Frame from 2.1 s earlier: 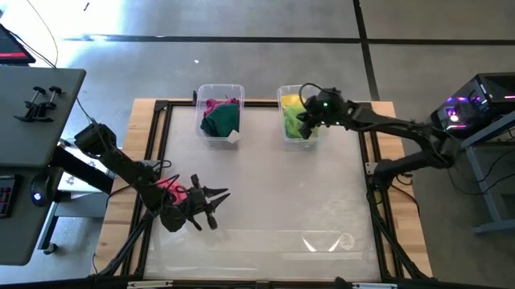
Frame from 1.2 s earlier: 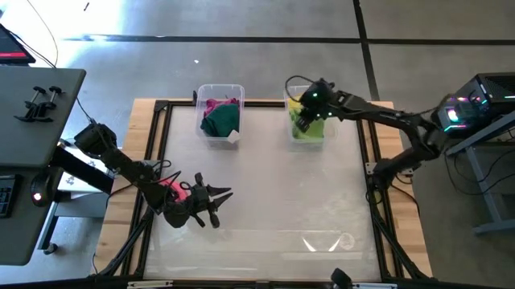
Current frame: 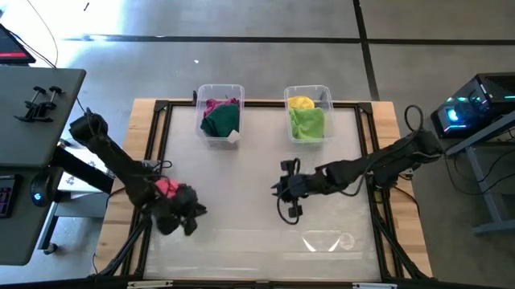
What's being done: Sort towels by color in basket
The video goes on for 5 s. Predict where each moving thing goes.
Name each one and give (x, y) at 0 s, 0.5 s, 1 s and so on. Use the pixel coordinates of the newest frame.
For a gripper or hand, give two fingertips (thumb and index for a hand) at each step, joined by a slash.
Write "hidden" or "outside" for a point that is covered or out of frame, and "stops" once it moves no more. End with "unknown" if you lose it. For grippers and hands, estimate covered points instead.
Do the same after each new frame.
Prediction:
pink towel: (171, 193) (171, 193) (174, 193) (197, 197) (220, 201) (239, 204) (240, 202) (244, 197) (270, 178) (287, 157) (298, 135)
robot's left gripper: (207, 209)/(208, 211) (191, 204)/(191, 204) (176, 191)/(180, 197) (172, 191)/(179, 198) (189, 197)/(189, 198) (229, 200)/(229, 200) (235, 197)/(236, 199) (223, 189)/(226, 196) (218, 190)/(222, 196) (228, 191)/(231, 197) (232, 191)/(235, 197)
robot's right gripper: (273, 192)/(272, 187) (277, 191)/(276, 186) (276, 190)/(276, 186) (276, 190)/(276, 186) (276, 190)/(276, 185) (251, 204)/(249, 194) (234, 203)/(233, 191) (238, 198)/(238, 197) (270, 196)/(270, 195) (300, 119)/(301, 118) (309, 104)/(311, 102)

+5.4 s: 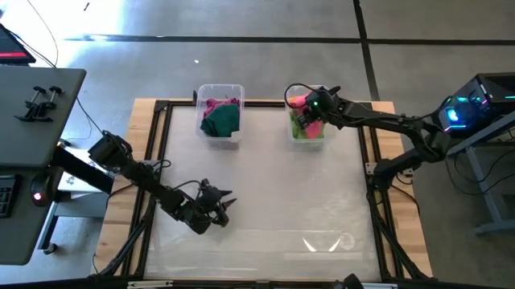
robot's left gripper: (232, 192)/(236, 198) (232, 191)/(235, 198) (232, 191)/(236, 198) (232, 191)/(236, 197) (233, 191)/(236, 198) (233, 191)/(236, 198) (240, 195)/(242, 202) (221, 185)/(220, 194) (200, 168)/(199, 175) (199, 161)/(199, 163) (201, 161)/(201, 161)
robot's right gripper: (304, 111)/(310, 107) (302, 116)/(310, 110) (307, 123)/(314, 117) (301, 104)/(308, 100) (303, 111)/(303, 111) (305, 111)/(309, 108) (298, 167)/(299, 160) (302, 200)/(301, 193) (324, 191)/(323, 184) (332, 189)/(330, 182) (328, 174)/(327, 169)

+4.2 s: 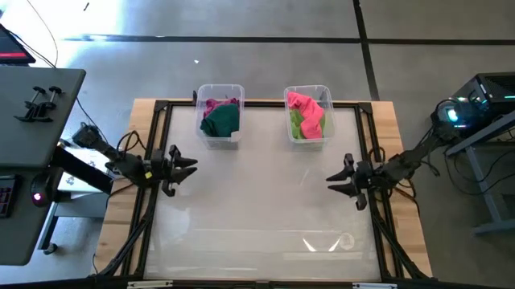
robot's right gripper: (328, 187)/(327, 181) (332, 187)/(330, 181) (324, 169)/(324, 165) (319, 172)/(319, 172) (322, 171)/(322, 171) (325, 173)/(325, 173) (323, 167)/(323, 167) stops

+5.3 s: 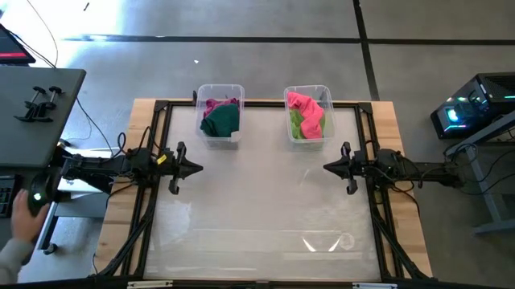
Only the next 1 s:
human hand: (48, 205)/(27, 191) (49, 198)/(30, 186) (49, 192)/(33, 180)

